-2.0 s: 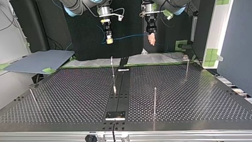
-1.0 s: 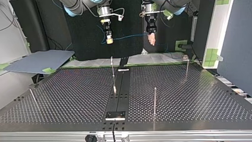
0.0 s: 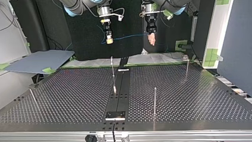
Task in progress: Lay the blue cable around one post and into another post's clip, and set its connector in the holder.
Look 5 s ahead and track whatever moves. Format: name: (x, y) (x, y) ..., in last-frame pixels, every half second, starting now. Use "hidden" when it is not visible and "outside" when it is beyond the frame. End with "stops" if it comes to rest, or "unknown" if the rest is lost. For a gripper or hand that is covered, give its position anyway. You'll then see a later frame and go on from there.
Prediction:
blue cable: (136, 36) (136, 36) (136, 36) (136, 36) (136, 36) (136, 36) (136, 36) (136, 35) (136, 34) (136, 36) (136, 44)
robot's left gripper: (151, 38) (151, 38) (151, 38) (151, 38) (151, 38) (152, 38) (152, 39) (151, 37) (149, 35) (150, 34) (154, 45)
robot's right gripper: (110, 41) (110, 41) (110, 41) (110, 41) (110, 41) (110, 41) (110, 41) (111, 41) (111, 40) (111, 42) (110, 51)

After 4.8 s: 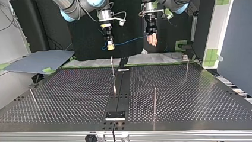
blue cable: (136, 39) (137, 52) (137, 62) (139, 72) (146, 82) (150, 93) (149, 101) (146, 98) (142, 97) (140, 97) (139, 95)
robot's left gripper: (152, 39) (157, 55) (164, 70) (174, 82) (191, 100) (196, 114) (189, 118) (181, 106) (170, 100) stops
robot's right gripper: (111, 47) (108, 57) (98, 68) (95, 75) (104, 81) (106, 91) (109, 102) (103, 104) (98, 104) (90, 96) (86, 90)

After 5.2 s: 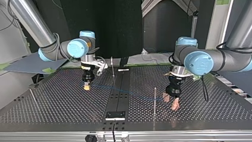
blue cable: (139, 94) (138, 88) (137, 82) (137, 77) (137, 72) (139, 71) (139, 72) (140, 73) stops
robot's right gripper: (89, 86) (91, 71) (89, 55) (89, 42) (89, 29) (92, 28) (91, 39) (89, 46) (86, 53) (87, 51) (88, 50)

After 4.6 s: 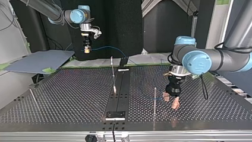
robot's left gripper: (171, 99) (170, 98) (165, 93) (165, 90) (172, 81) (183, 86) (179, 91) (176, 86) (176, 82) stops

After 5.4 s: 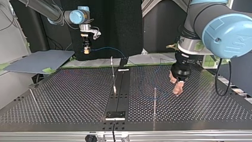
robot's left gripper: (176, 81) (176, 81) (174, 79) (151, 67) (137, 54) (131, 37) (131, 23) (133, 21) (127, 37) (124, 40) (123, 41)

